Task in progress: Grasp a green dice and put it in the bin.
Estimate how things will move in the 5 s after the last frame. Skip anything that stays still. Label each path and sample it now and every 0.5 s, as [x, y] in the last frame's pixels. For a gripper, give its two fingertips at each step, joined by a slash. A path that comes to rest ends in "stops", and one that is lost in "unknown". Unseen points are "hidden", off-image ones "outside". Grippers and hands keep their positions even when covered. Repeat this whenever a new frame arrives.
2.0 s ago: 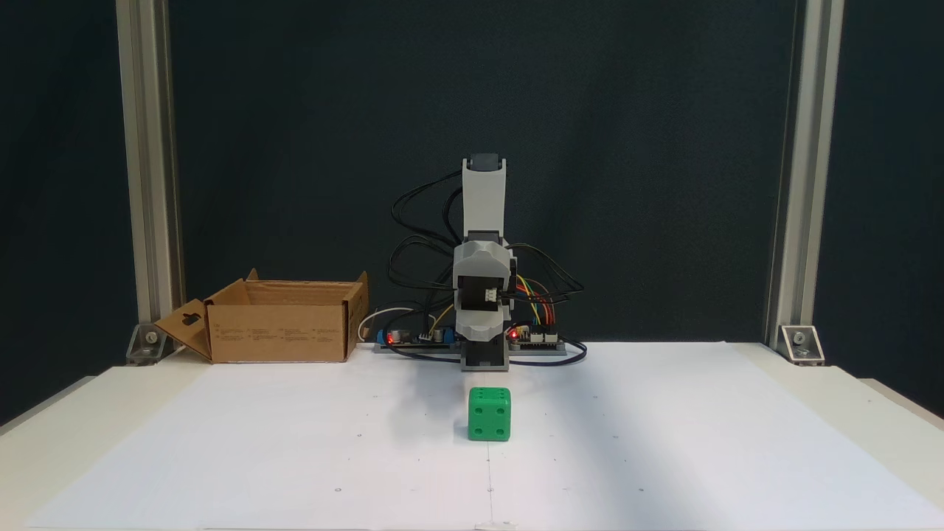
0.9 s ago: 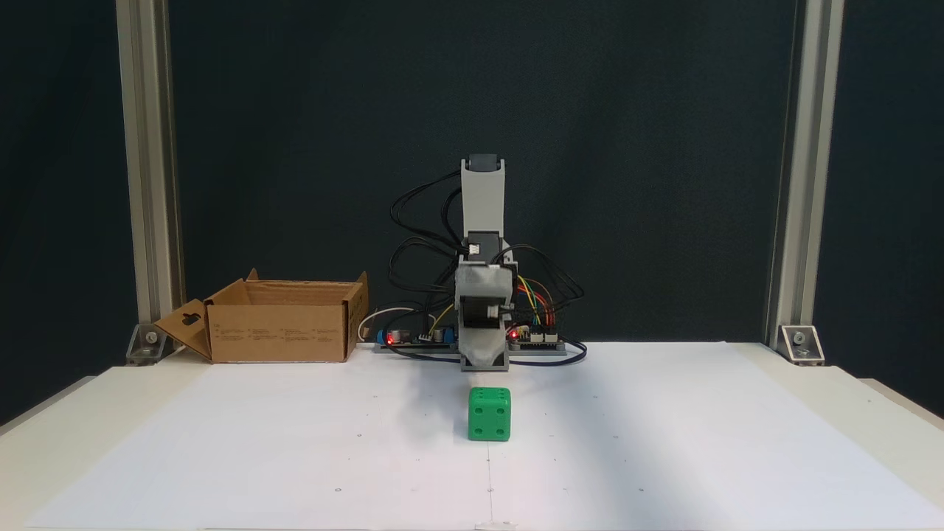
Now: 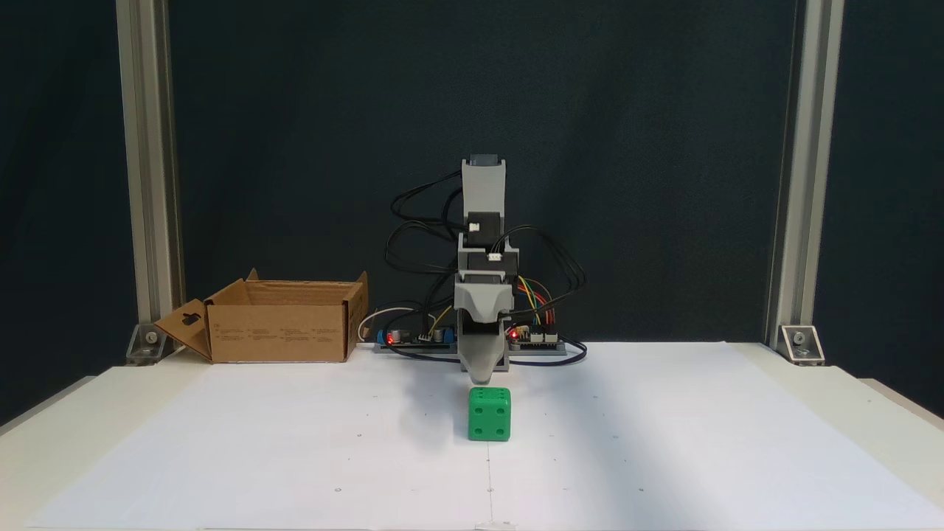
grey robot gripper: [484, 313]/[481, 381] [482, 279]/[479, 348] [480, 295]/[479, 335] [479, 314]/[479, 322] [478, 330]/[479, 329] [476, 341]/[478, 334] [475, 347]/[477, 340] [473, 360]/[475, 354] [473, 383]/[475, 374] [475, 401]/[476, 389] [477, 414]/[478, 401]

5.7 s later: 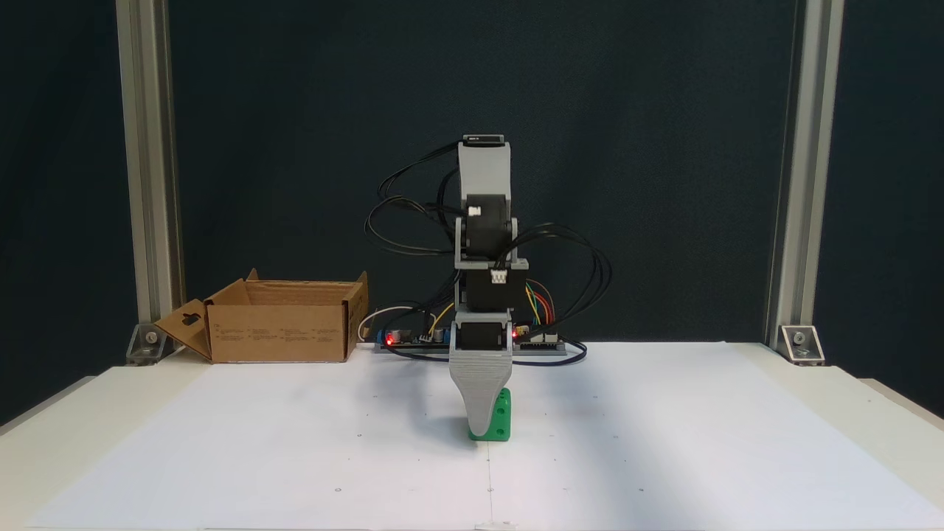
green dice: [490, 414] [490, 414] [490, 414] [489, 403] [484, 364] [471, 307] [423, 275] [342, 251] [308, 252] [310, 258] [313, 264]
grey robot gripper: [479, 434]/[481, 417] [481, 437]/[482, 420] [482, 440]/[482, 423] [481, 430]/[482, 413] [474, 390]/[477, 376] [458, 331]/[464, 321] [401, 295]/[423, 289] [310, 263]/[355, 265] [280, 261]/[328, 267] [285, 267]/[331, 272] [291, 273]/[333, 276]

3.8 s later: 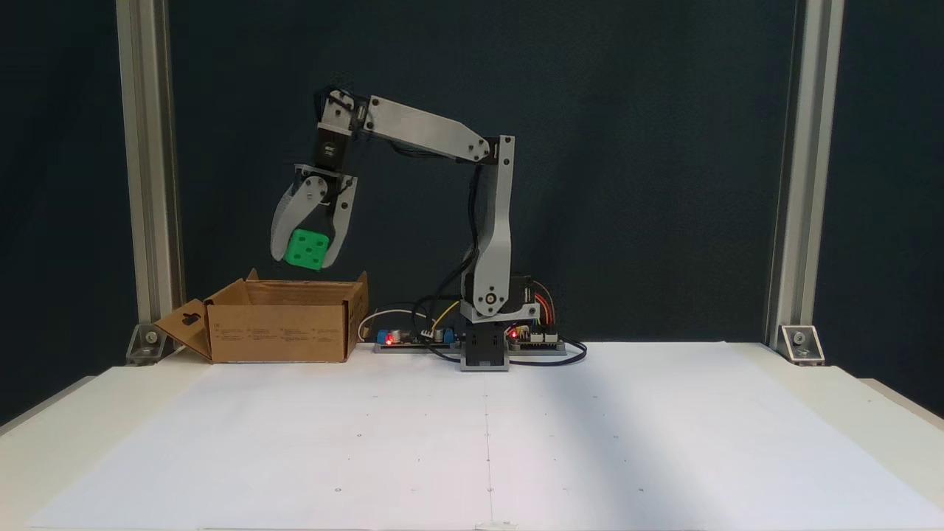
grey robot gripper: [277, 258]/[327, 265] [283, 264]/[330, 270] [288, 270]/[332, 274] [291, 273]/[333, 276] [265, 261]/[323, 274] [297, 244]/[346, 268] [366, 223]/[392, 261] [432, 205]/[436, 255] [480, 196]/[468, 254] [486, 217]/[472, 272] [482, 286]/[470, 336]

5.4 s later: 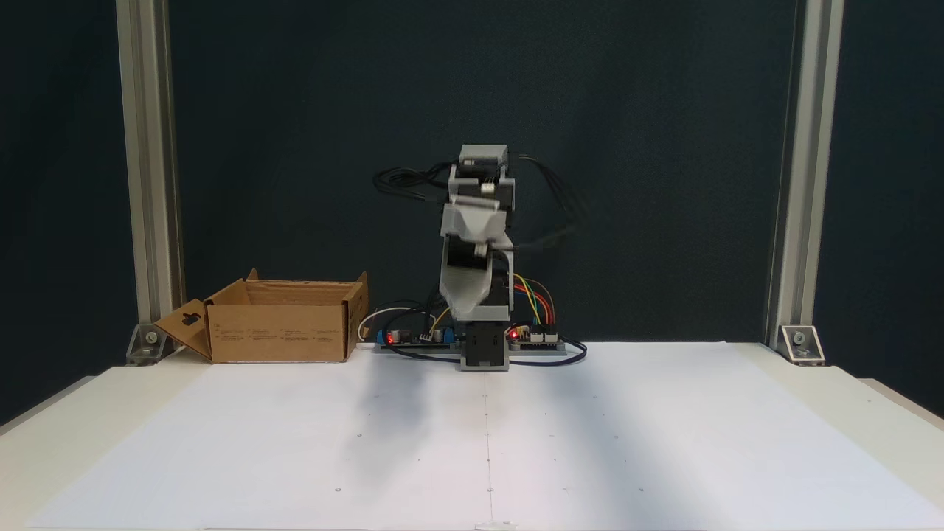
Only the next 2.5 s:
grey robot gripper: [476, 235]/[460, 316] [493, 311]/[479, 375] [501, 295]/[478, 366] [485, 247]/[479, 325] [479, 226]/[480, 308] [479, 226]/[481, 307]

